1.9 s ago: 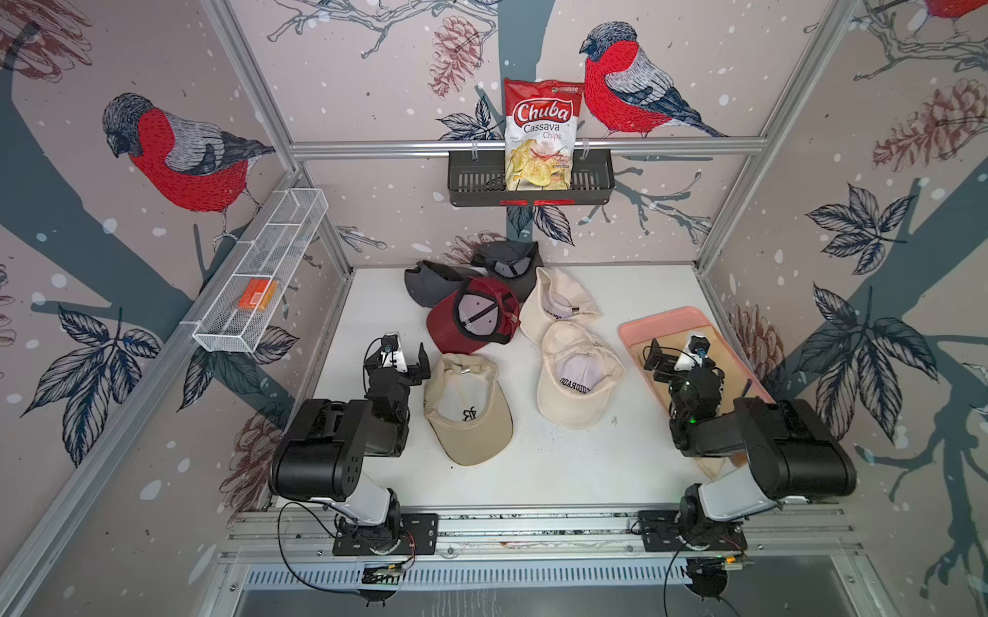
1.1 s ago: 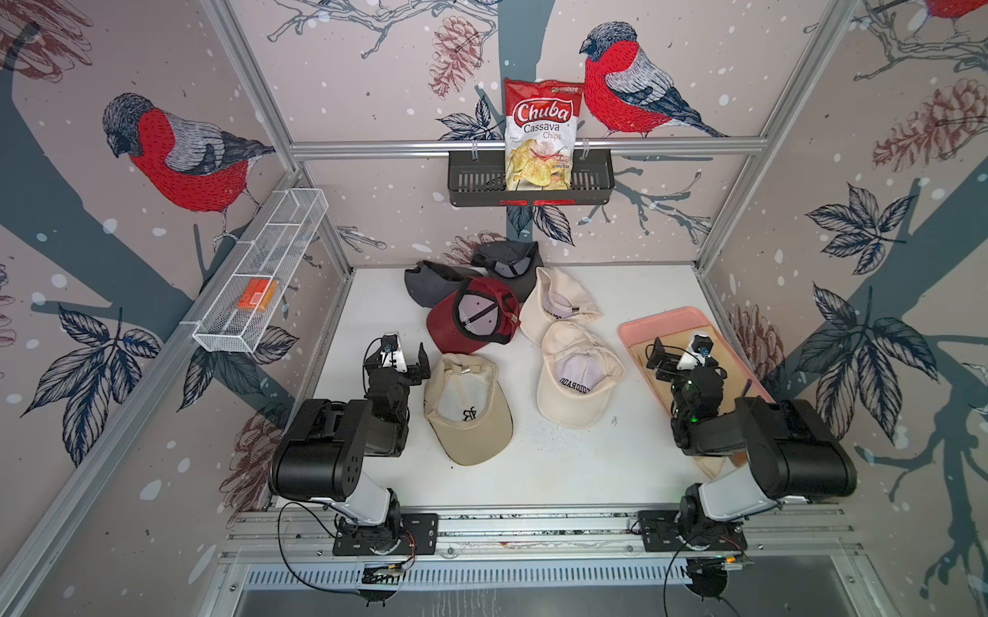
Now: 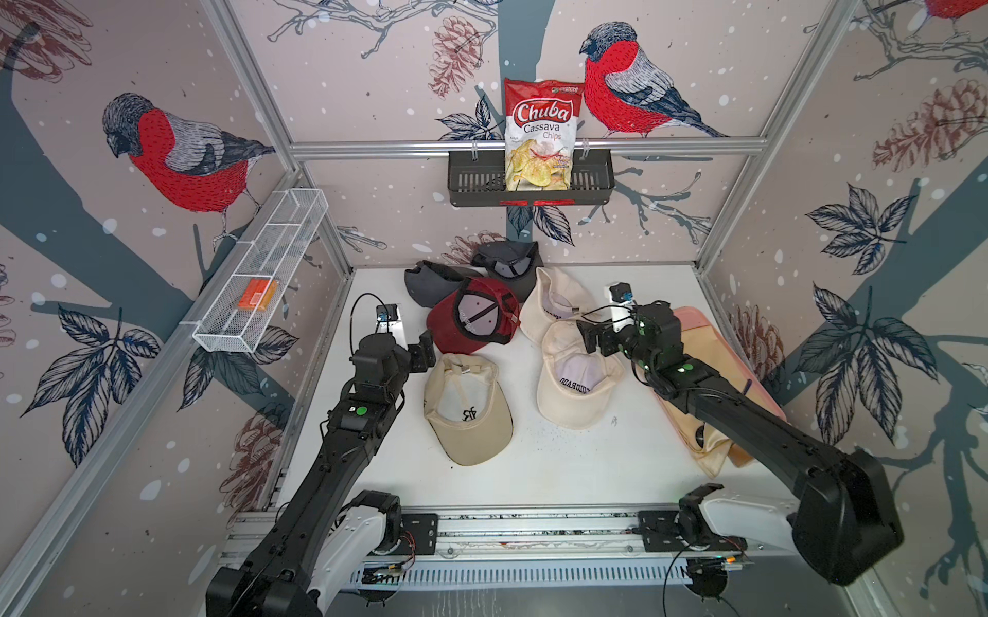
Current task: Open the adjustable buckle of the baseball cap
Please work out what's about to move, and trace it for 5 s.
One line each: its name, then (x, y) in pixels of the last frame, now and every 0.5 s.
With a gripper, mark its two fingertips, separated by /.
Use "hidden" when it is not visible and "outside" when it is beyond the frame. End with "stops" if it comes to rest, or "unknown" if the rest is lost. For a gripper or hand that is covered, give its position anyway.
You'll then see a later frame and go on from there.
tan cap with black letter R: (468, 409) (468, 409) (468, 409) (478, 400) (489, 391) (511, 391) (523, 392) (527, 392) stops
robot's left gripper: (397, 333)/(429, 331) (414, 350)/(442, 345) (417, 353)/(444, 347) (420, 351)/(446, 345) (415, 323)/(444, 322) (462, 321)/(481, 331) (492, 362)/(503, 373) (498, 356)/(508, 364) (502, 352)/(502, 353) (508, 350)/(508, 350) (514, 354)/(514, 354)
robot's right gripper: (578, 322)/(613, 308) (497, 367)/(516, 342) (482, 380)/(495, 356) (487, 370)/(493, 359) (499, 352)/(499, 351) (523, 351)/(524, 350) (526, 349)/(527, 348) (524, 349)/(525, 349) (522, 349)/(522, 349) (517, 356)/(525, 344) (530, 348)/(537, 338)

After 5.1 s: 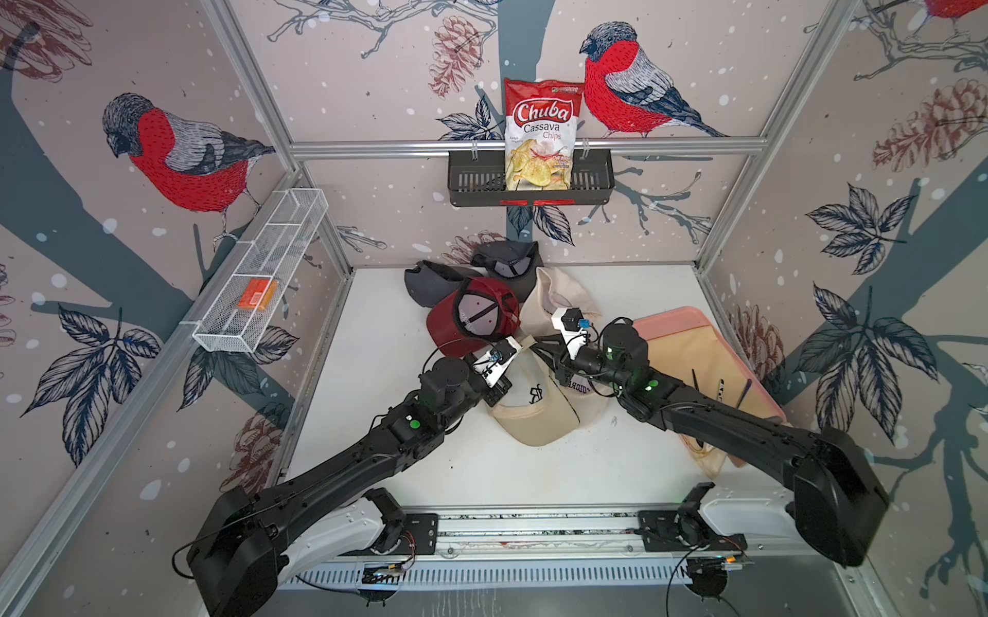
tan cap with black letter R: (533, 395) (539, 379) (542, 378) (541, 380) (542, 378) (544, 375) (546, 374) (547, 374) (543, 376) (535, 380) (533, 383)
robot's left gripper: (514, 354)/(514, 354) (516, 336)/(524, 344) (530, 329)/(542, 342) (539, 334)/(539, 335) (519, 330)/(520, 331) (496, 327)/(509, 337) (510, 350)/(525, 363) (528, 344)/(542, 357) (532, 346)/(532, 346) (534, 351)/(534, 351) (540, 354)/(540, 354)
robot's right gripper: (530, 345)/(533, 340) (538, 337)/(539, 336) (535, 337)/(536, 336) (535, 339)/(536, 338) (545, 330)/(546, 330) (547, 325)/(548, 325) (544, 323)/(544, 323) (541, 327)/(541, 326) (542, 329)/(543, 328) (538, 345)/(550, 330) (544, 346)/(558, 326)

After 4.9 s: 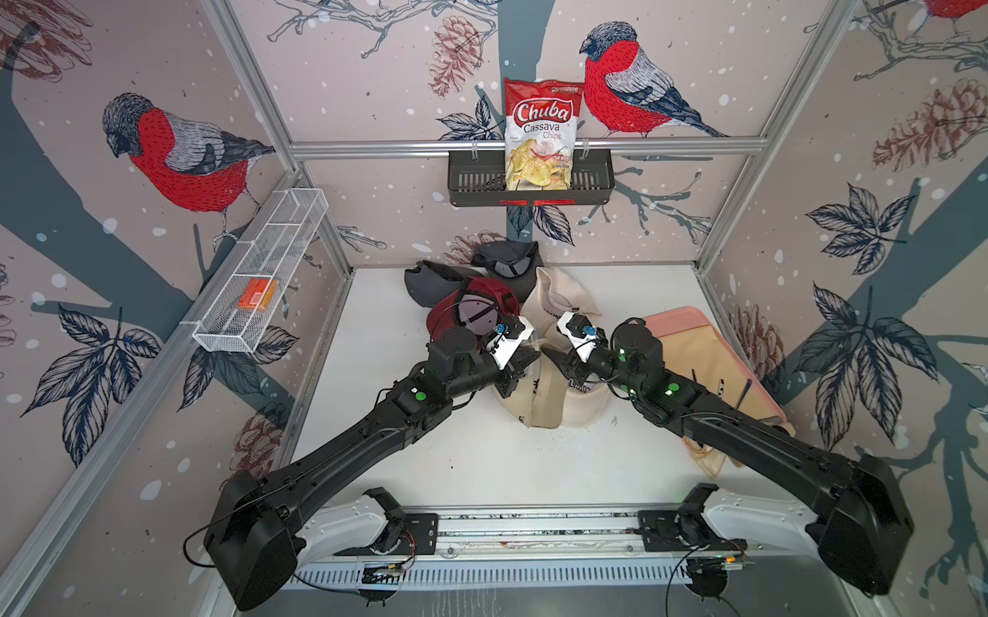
tan cap with black letter R: (533, 383) (534, 383) (539, 374) (543, 365) (543, 349) (541, 328) (545, 321) (546, 323) (543, 326) (537, 332) (520, 352)
robot's left gripper: (538, 353)/(539, 353) (543, 356)/(543, 356) (542, 355)/(542, 355) (529, 361)/(530, 361) (505, 308)/(525, 322) (487, 319)/(510, 330) (533, 340)/(556, 353) (535, 331)/(559, 342) (523, 326)/(545, 337) (536, 342)/(537, 343) (501, 345)/(501, 345)
robot's right gripper: (543, 348)/(557, 329) (536, 349)/(543, 336) (541, 336)/(542, 335) (552, 321)/(553, 319) (547, 311)/(549, 310) (557, 285)/(558, 285) (556, 277)/(557, 277) (556, 280)/(557, 281) (553, 281)/(555, 281) (549, 284)/(552, 285) (550, 275)/(574, 279)

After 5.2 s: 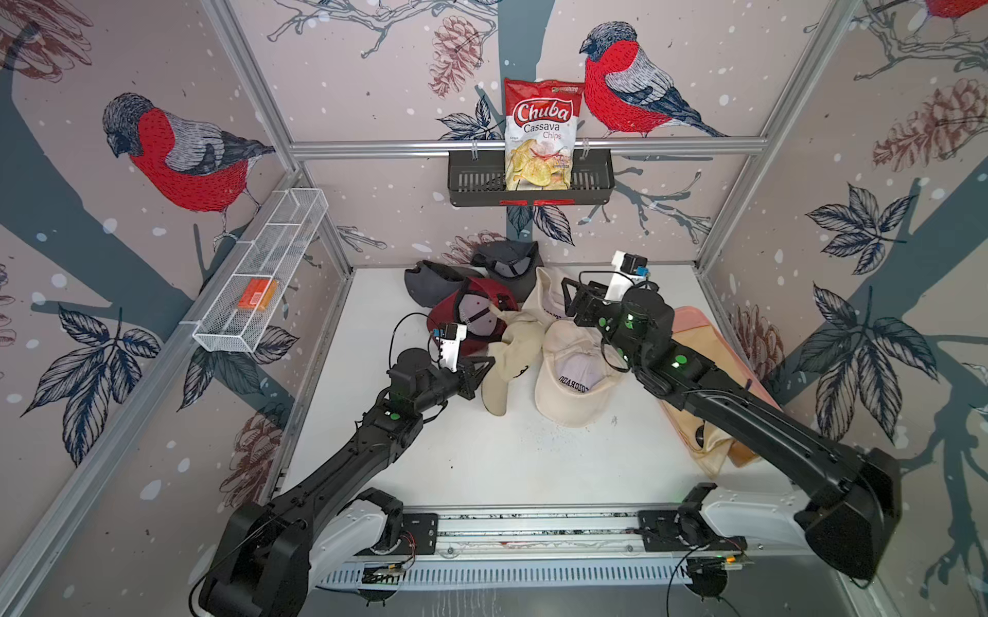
tan cap with black letter R: (513, 361) (509, 393) (501, 398) stops
robot's left gripper: (492, 360)/(493, 360) (490, 385)/(490, 385) (468, 398)/(471, 397) (444, 389)/(459, 384) (460, 351)/(478, 352) (472, 332)/(490, 336) (497, 306)/(515, 313) (569, 305)/(586, 315) (602, 313)/(617, 325) (610, 328)/(617, 334) (613, 330)/(613, 331)
robot's right gripper: (564, 280)/(589, 283) (607, 322)/(631, 327) (612, 349)/(636, 357) (609, 357)/(633, 363) (605, 356)/(627, 359) (603, 351)/(607, 350) (610, 330)/(611, 330) (608, 330)/(609, 330) (600, 331)/(601, 331) stops

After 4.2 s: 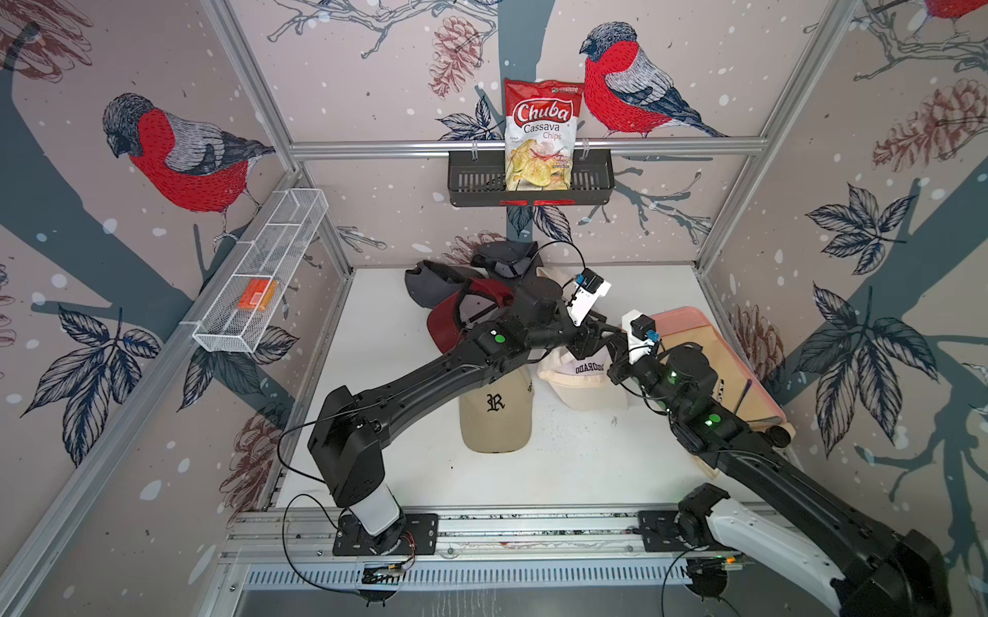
robot's left gripper: (607, 320)/(619, 332) (613, 331)/(614, 331) (609, 329)/(610, 329) (609, 325)/(620, 336) (616, 332)/(617, 332) (603, 323)/(604, 323) (601, 318)/(612, 328) (610, 329)/(613, 331) (602, 322)/(603, 322) (588, 310)/(599, 319) (568, 324)/(580, 335)

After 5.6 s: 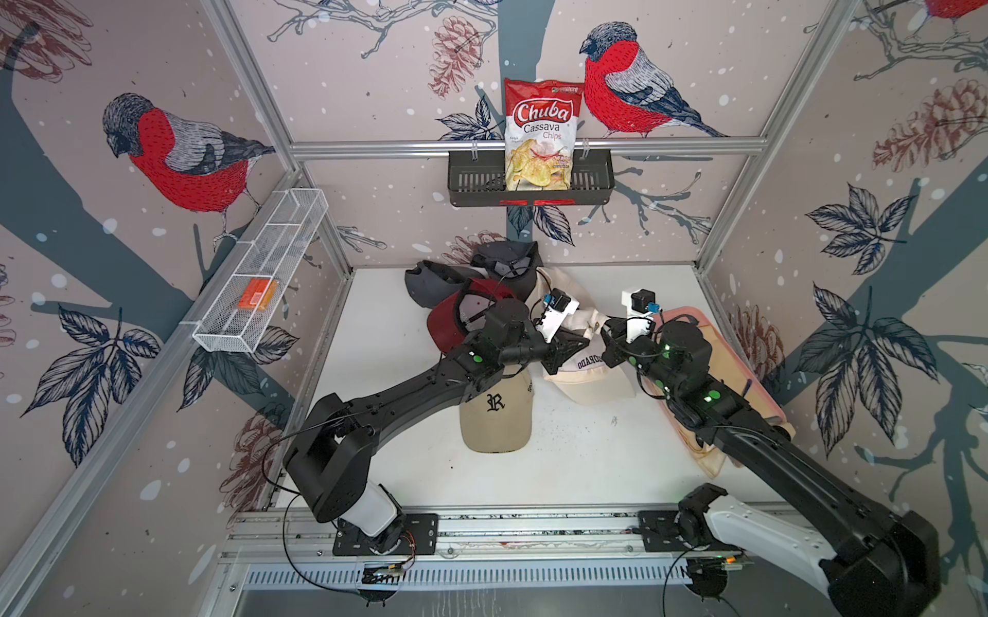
cream cap with dark lettering: (585, 356) (576, 367) (565, 366) (567, 358) (574, 348) (588, 333) (585, 313) (582, 304) (588, 306) (606, 311) (607, 315)
robot's left gripper: (587, 340)/(589, 342) (590, 339)/(591, 340) (593, 341)/(593, 342) (590, 344)/(590, 345) (587, 351)/(587, 352) (560, 305)/(578, 318) (564, 330)/(581, 345) (592, 337)/(613, 354) (609, 328)/(638, 342) (609, 339)/(609, 339) (589, 330)/(589, 331)
robot's right gripper: (595, 317)/(596, 317) (592, 328)/(608, 319) (586, 334)/(599, 323) (591, 326)/(592, 326) (606, 311)/(607, 311) (615, 294)/(616, 294) (616, 282)/(617, 282) (620, 269)/(621, 270) (623, 274)/(624, 274) (623, 280)/(624, 281) (625, 270)/(638, 277)

